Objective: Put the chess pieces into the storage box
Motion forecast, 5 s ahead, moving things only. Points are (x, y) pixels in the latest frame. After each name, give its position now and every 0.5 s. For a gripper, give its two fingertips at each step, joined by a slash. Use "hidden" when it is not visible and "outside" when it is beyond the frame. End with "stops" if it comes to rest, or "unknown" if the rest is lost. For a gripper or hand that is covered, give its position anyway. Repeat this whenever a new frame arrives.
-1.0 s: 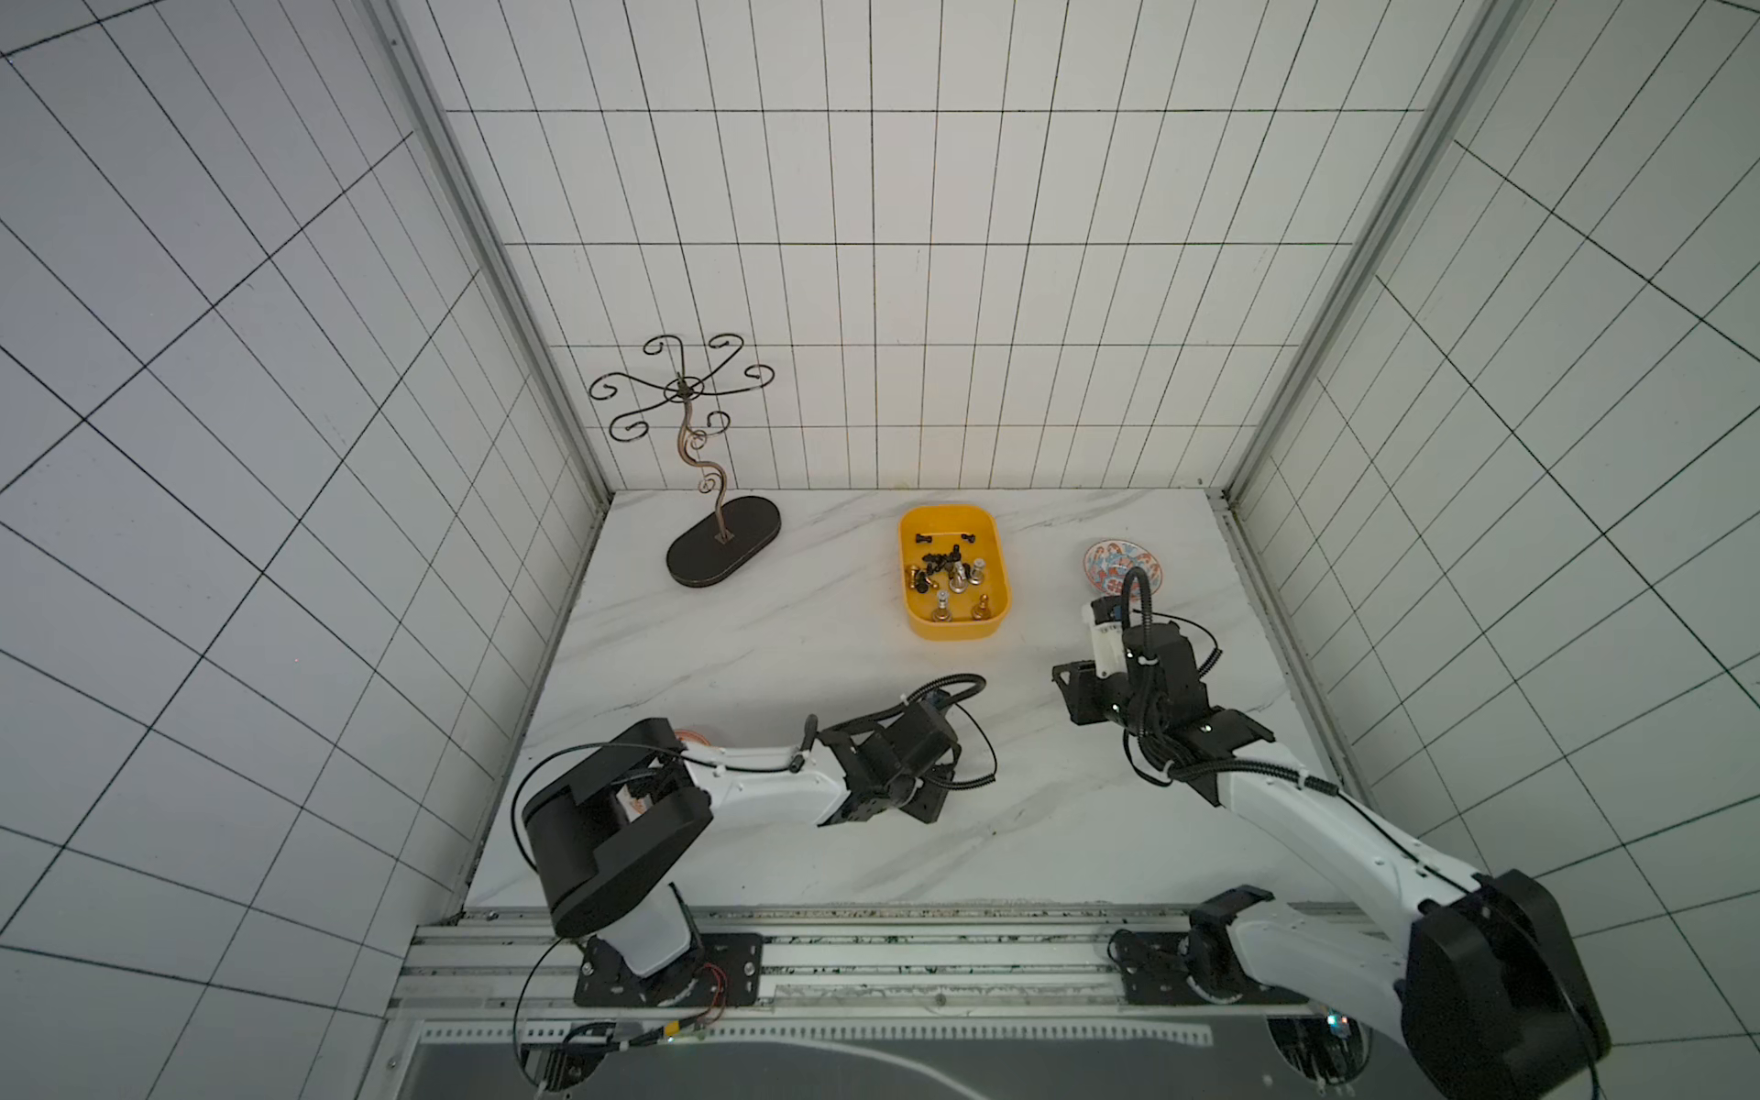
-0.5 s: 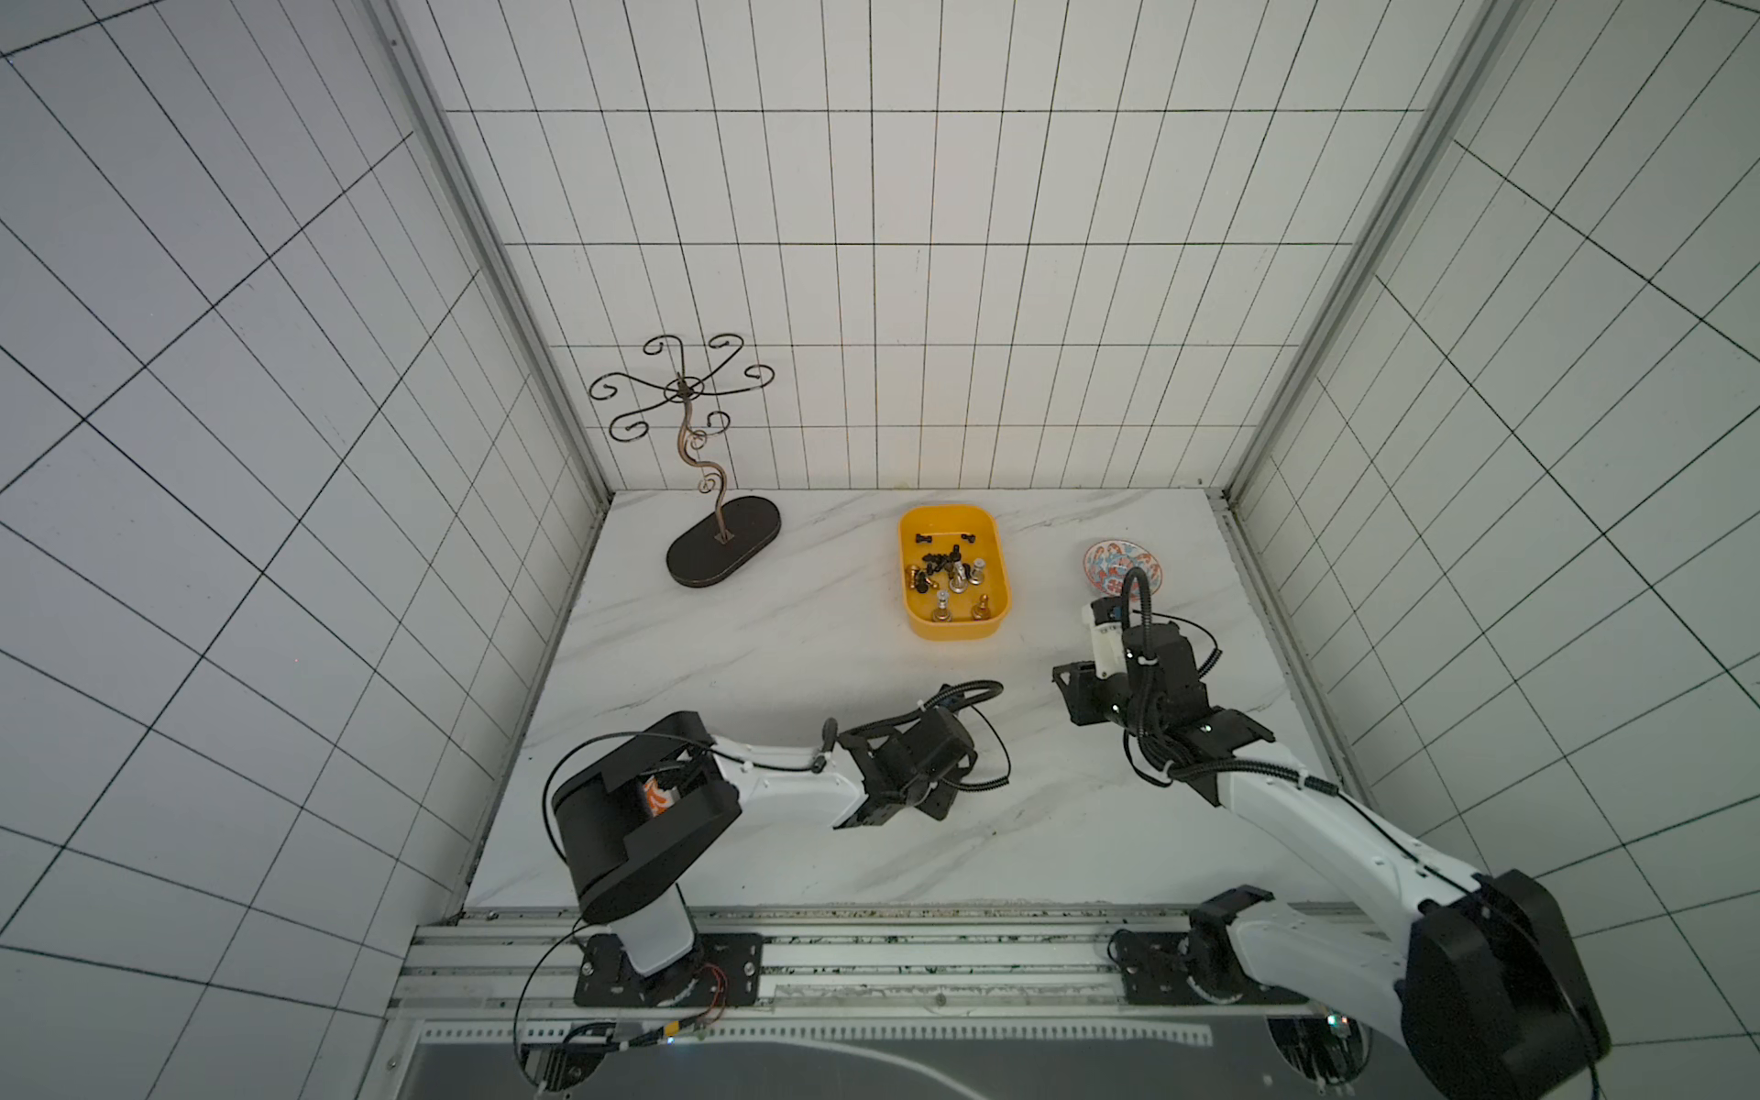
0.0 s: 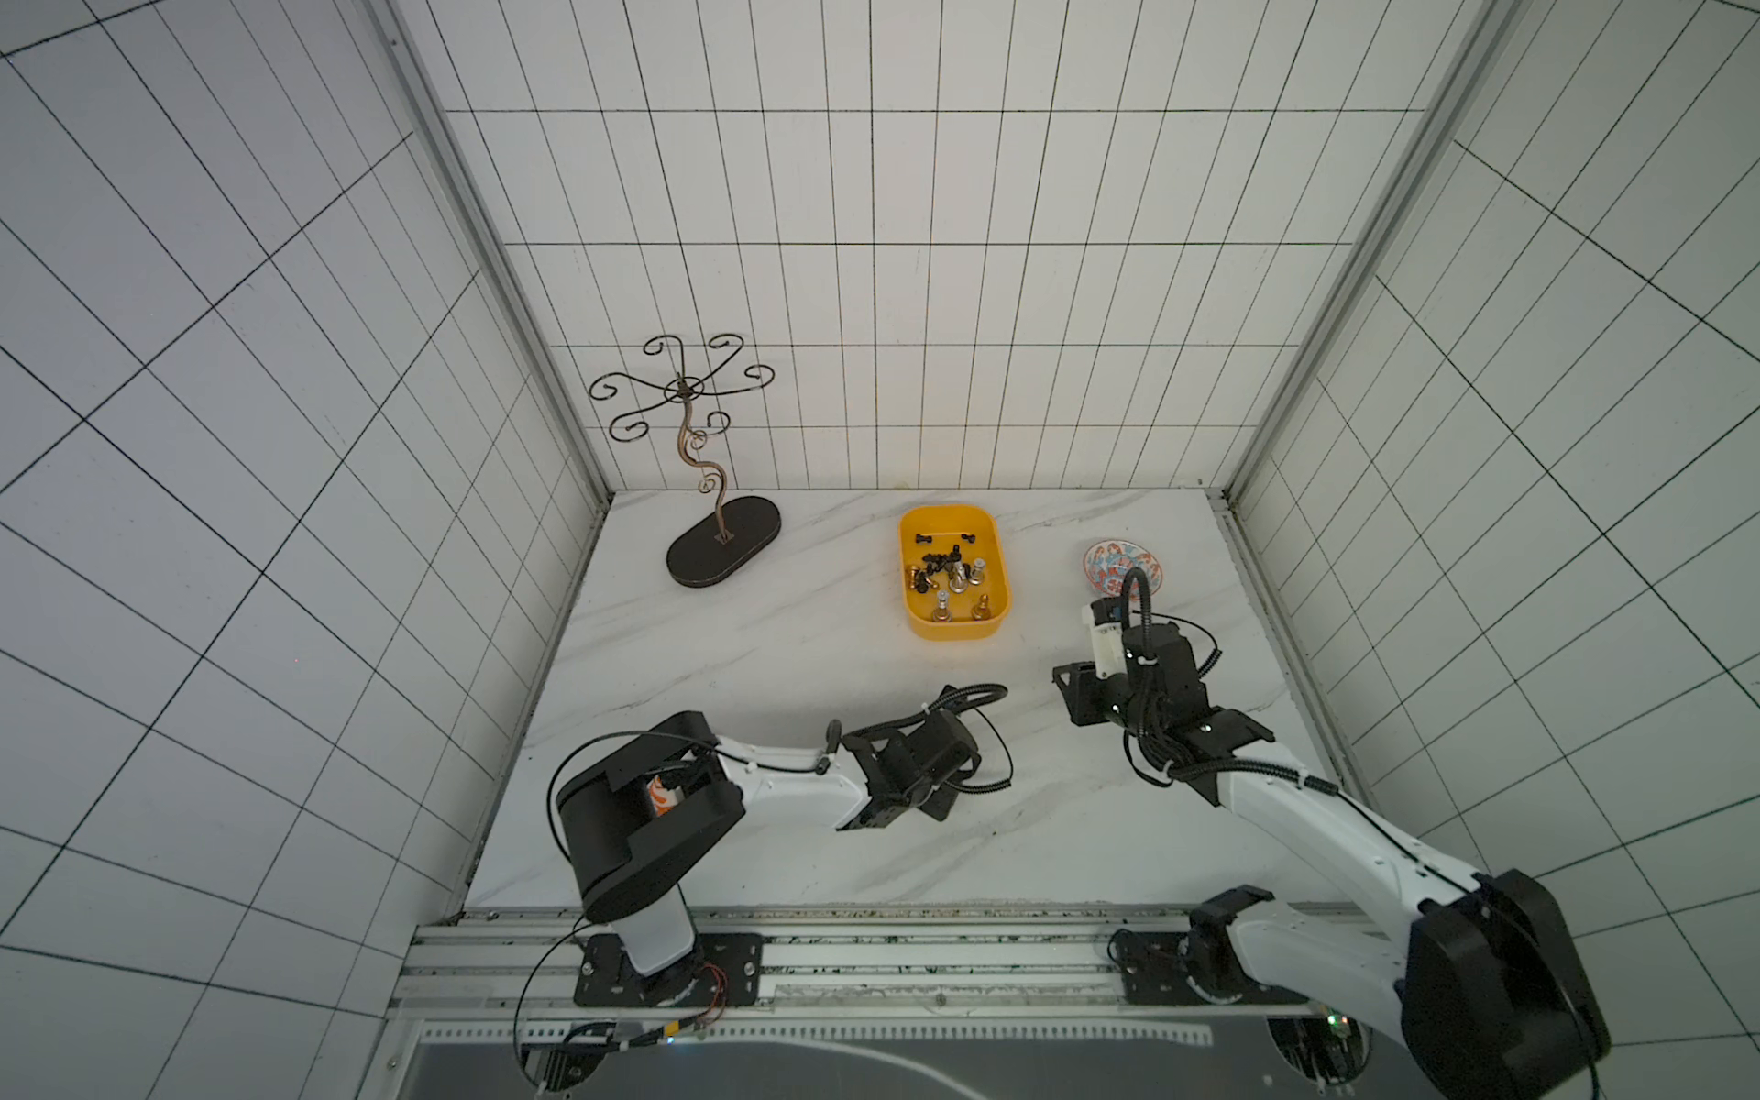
left gripper: (935, 784)/(941, 795) (933, 710)/(941, 719) (930, 588)/(938, 594) (943, 547)/(951, 553) (943, 536)/(954, 542) (924, 520)/(951, 531) (907, 503)/(941, 512) (865, 497)/(906, 504) (741, 540)/(794, 543) (700, 603)/(758, 606) (678, 618)/(750, 610)
right gripper: (1053, 674)/(1083, 665) (1056, 676)/(1088, 668) (1065, 679)/(1098, 670) (1075, 685)/(1111, 679) (1081, 696)/(1117, 690) (1086, 701)/(1125, 696) (1092, 689)/(1134, 685) (1105, 667)/(1150, 664) (1136, 617)/(1187, 617) (1136, 622)/(1195, 622) (1138, 624)/(1201, 626)

